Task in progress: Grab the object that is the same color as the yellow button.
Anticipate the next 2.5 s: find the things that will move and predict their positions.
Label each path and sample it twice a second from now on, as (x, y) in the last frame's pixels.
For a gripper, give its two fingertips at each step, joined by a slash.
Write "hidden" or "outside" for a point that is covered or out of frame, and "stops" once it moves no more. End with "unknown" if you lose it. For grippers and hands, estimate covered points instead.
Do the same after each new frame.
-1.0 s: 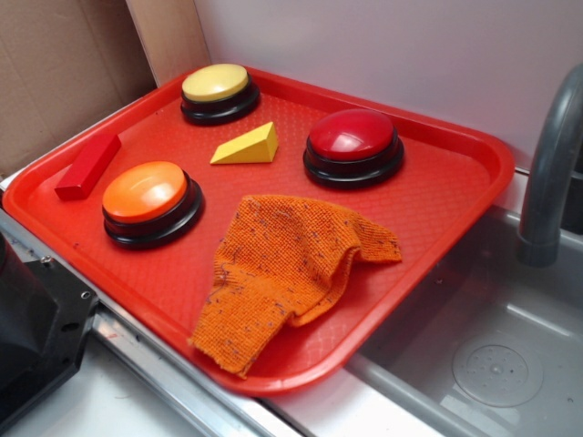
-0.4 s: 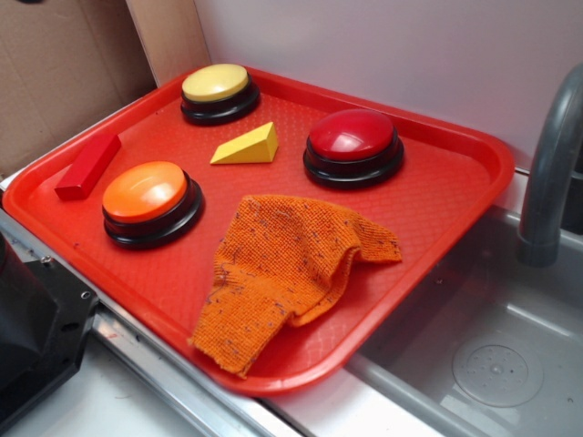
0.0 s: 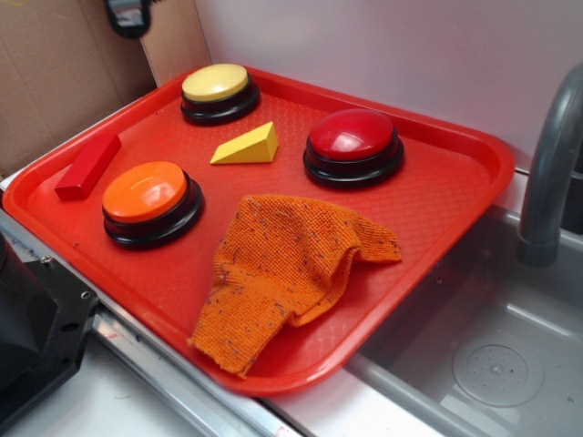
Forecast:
robot's right gripper: outside/(149, 30) (216, 65)/(199, 107) (240, 89)/(227, 128) (258, 130)/(246, 164) (264, 140)/(257, 173) (261, 146)/(257, 174)

